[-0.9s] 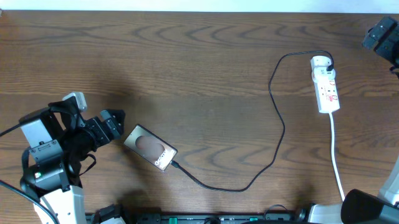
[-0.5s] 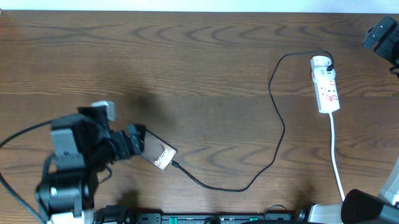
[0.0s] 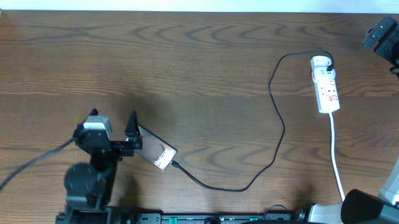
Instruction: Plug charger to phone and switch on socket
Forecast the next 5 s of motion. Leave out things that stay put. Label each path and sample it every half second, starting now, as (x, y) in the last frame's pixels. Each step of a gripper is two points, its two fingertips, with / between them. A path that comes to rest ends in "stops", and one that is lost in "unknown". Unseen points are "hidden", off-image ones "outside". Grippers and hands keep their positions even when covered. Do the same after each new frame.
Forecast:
robot's left gripper: (100, 109)/(135, 111) (104, 127)/(134, 127) stops
robot's right gripper: (372, 31)/outside (372, 31)/outside (372, 31)/outside (372, 31)/outside (373, 31)/outside (345, 19)/(385, 33) (301, 100)/(333, 106) (290, 128)/(320, 134) (295, 125)/(328, 129) stops

